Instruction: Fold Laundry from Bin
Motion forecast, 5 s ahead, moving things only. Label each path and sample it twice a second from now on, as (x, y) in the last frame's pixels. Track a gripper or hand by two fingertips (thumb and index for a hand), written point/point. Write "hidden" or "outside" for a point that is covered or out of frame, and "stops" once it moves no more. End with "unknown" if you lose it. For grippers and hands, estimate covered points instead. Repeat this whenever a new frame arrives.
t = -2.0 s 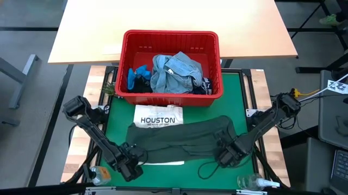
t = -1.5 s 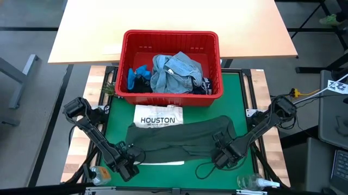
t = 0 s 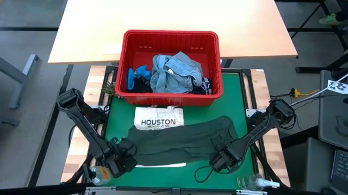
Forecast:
dark green shirt: (183, 143) (183, 143) (183, 144) (183, 144) (182, 145) (188, 145) (194, 144) (200, 144) (205, 145) (209, 145) (214, 145)
robot's left gripper: (128, 151)/(132, 157) (129, 153)/(134, 158) (128, 155)/(132, 158) (129, 157)/(130, 157) (134, 154)/(134, 154) (156, 150)/(156, 150) (169, 141)/(169, 141) (190, 149)/(190, 149) (214, 155)/(214, 155) (226, 146)/(226, 146) (237, 146)/(237, 146)
robot's right gripper: (220, 154)/(218, 150) (220, 154)/(218, 150) (220, 154)/(218, 150) (220, 154)/(218, 150) (221, 154)/(218, 150) (220, 154)/(218, 151) (219, 148)/(217, 144) (220, 142)/(218, 139) (223, 138)/(221, 134) (224, 128)/(222, 123) (224, 126)/(223, 122)

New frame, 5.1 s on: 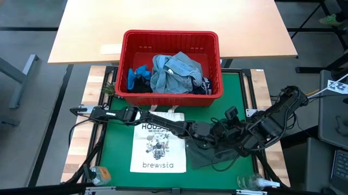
dark green shirt: (215, 145) (215, 145) (215, 145) (215, 145) (215, 145) (215, 145) (215, 146) (216, 146) (215, 146) (204, 141) (204, 141)
white printed tote bag: (159, 142) (159, 142) (159, 142) (159, 142) (159, 142) (159, 142) (159, 142) (159, 142) (159, 142) (151, 134) (151, 134)
robot's left gripper: (238, 146)/(238, 146) (236, 141)/(236, 141) (236, 139)/(237, 143) (236, 138)/(237, 144) (234, 140)/(234, 146) (226, 139)/(226, 144) (209, 136)/(209, 142) (197, 143)/(197, 148) (187, 137)/(188, 142) (177, 129)/(177, 134) (180, 125)/(181, 130)
robot's right gripper: (225, 126)/(223, 122) (225, 126)/(223, 122) (225, 126)/(223, 122) (226, 128)/(223, 124) (228, 131)/(225, 127) (229, 133)/(227, 129) (228, 134)/(226, 130) (217, 140)/(214, 137) (221, 136)/(218, 133) (226, 131)/(224, 128) (222, 129)/(220, 125)

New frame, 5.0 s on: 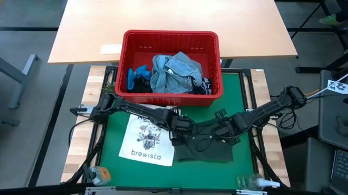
robot's left gripper: (180, 125)/(181, 130) (183, 125)/(184, 130) (178, 118)/(180, 122) (177, 120)/(179, 125) (180, 126)/(182, 130) (181, 133)/(182, 138) (179, 143)/(180, 148) (182, 149)/(182, 154) (179, 151)/(179, 156) (183, 141)/(184, 146) (189, 124)/(190, 129)
robot's right gripper: (222, 129)/(220, 125) (217, 134)/(216, 130) (225, 137)/(224, 133) (223, 131)/(221, 127) (220, 125)/(219, 122) (226, 123)/(225, 120) (225, 122)/(223, 118) (215, 141)/(213, 137) (222, 144)/(220, 140) (225, 145)/(223, 141) (216, 144)/(215, 139)

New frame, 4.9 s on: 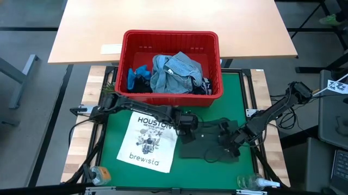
robot's left gripper: (188, 125)/(189, 130) (189, 119)/(191, 123) (188, 118)/(190, 123) (198, 126)/(200, 130) (198, 124)/(199, 127) (191, 123)/(191, 123) (192, 123)/(192, 123) (189, 103)/(189, 103) (167, 61)/(167, 61) (156, 47)/(159, 50) (148, 40)/(153, 44)
robot's right gripper: (219, 144)/(217, 140) (216, 146)/(214, 142) (220, 152)/(218, 148) (220, 152)/(218, 148) (220, 152)/(218, 148) (220, 152)/(218, 148) (220, 151)/(218, 147) (219, 149)/(217, 145) (216, 141)/(214, 136) (206, 125)/(206, 120) (204, 108)/(205, 104)

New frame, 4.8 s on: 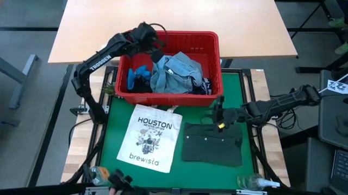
light blue denim garment: (176, 74) (175, 71) (175, 70) (175, 70) (175, 69) (175, 66) (173, 64) (169, 62) (168, 62) stops
operator's hand: (121, 192)/(113, 189) (134, 190)/(127, 181) (146, 189)/(139, 179) (152, 192)/(144, 182) (156, 187)/(149, 178) (154, 171)/(147, 163) outside outside outside outside outside
robot's left gripper: (151, 42)/(156, 46) (150, 42)/(154, 46) (160, 56)/(164, 59) (162, 61)/(166, 65) (165, 60)/(166, 62) (169, 53)/(169, 53) (168, 49)/(168, 49) (163, 46)/(163, 46) (155, 49)/(156, 49) (158, 50)/(159, 50) (158, 50)/(159, 50)
robot's right gripper: (204, 114)/(205, 109) (205, 100)/(206, 96) (206, 96)/(207, 92) (206, 97)/(207, 93) (206, 97)/(207, 93) (206, 97)/(207, 93) (206, 97)/(207, 93) (206, 97)/(207, 93) (202, 95)/(203, 91) (196, 87)/(198, 82) (183, 96)/(184, 89)

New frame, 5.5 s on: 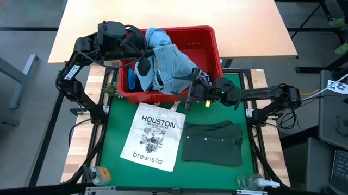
light blue denim garment: (166, 64) (166, 64) (165, 64) (163, 66) (163, 66) (163, 66) (163, 66) (162, 67) (162, 69) (167, 74) (169, 77)
robot's left gripper: (158, 50)/(159, 50) (158, 50)/(158, 51) (158, 51)/(158, 51) (158, 49)/(158, 50) (157, 49)/(157, 50) (157, 50)/(157, 50) (156, 50)/(157, 51) (156, 51)/(156, 52) (153, 57)/(153, 57) (152, 58)/(152, 60) (153, 60)/(154, 64)
robot's right gripper: (170, 90)/(173, 77) (164, 85)/(168, 73) (167, 78)/(167, 77) (172, 76)/(172, 75) (175, 86)/(175, 85) (167, 96)/(166, 86) (163, 86)/(164, 77) (164, 82)/(164, 81) (180, 74)/(180, 73) (195, 53)/(195, 52) (196, 63)/(196, 62)

